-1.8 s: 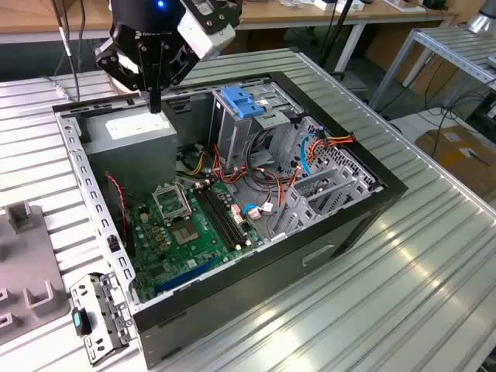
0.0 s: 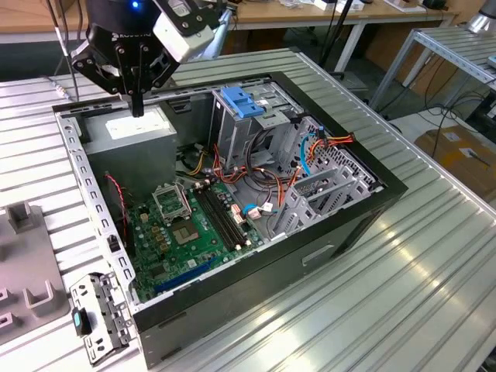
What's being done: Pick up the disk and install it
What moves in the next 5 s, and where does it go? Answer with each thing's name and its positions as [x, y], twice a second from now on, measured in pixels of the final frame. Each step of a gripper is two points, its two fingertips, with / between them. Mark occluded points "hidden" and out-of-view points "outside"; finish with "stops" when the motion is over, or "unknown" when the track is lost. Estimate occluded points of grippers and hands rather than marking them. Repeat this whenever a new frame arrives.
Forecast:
gripper: [140, 114]/[140, 114] [135, 115]/[135, 115] [131, 116]/[131, 116] [127, 117]/[126, 117] [123, 118]/[122, 118] [119, 119]/[118, 119] [115, 120]/[115, 120] [111, 121]/[110, 121] [106, 122]/[106, 122] [102, 123]/[102, 123] [98, 124]/[98, 124]

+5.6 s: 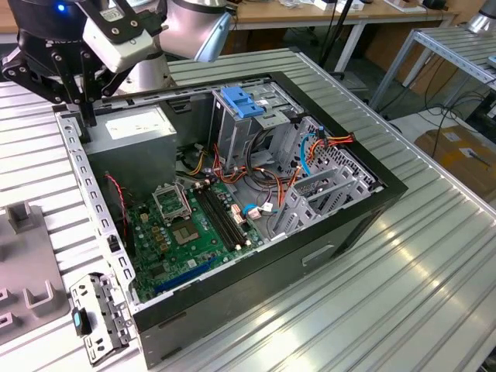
gripper: [93, 124]/[92, 124] [87, 125]/[87, 125] [82, 127]/[81, 127] [78, 128]/[77, 128] [72, 129]/[72, 129] [67, 131]/[67, 131] [62, 132]/[62, 132] [57, 133]/[57, 134] [53, 135]/[52, 135] [47, 136]/[47, 137] [42, 138]/[42, 138]

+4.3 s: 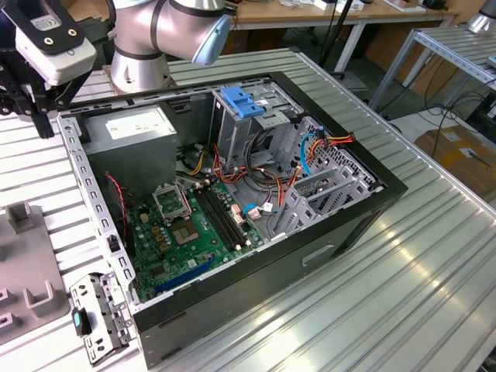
gripper: [50, 136]/[49, 136] [44, 137]/[44, 137] [41, 138]/[40, 139] [37, 139]/[37, 140] [34, 140]/[34, 141] [31, 141]/[30, 142] [28, 142]/[27, 143] [24, 143]/[24, 143] [21, 144]/[21, 144] [18, 146]/[17, 146] [15, 146]/[14, 147]

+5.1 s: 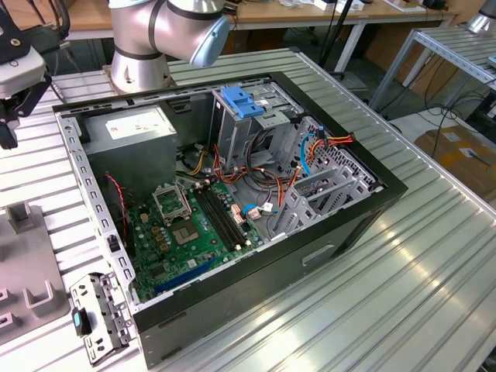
gripper: [14, 147]/[14, 147] [11, 148]/[11, 148] [7, 149]/[7, 149] [3, 150]/[3, 151] outside outside outside outside outside outside outside

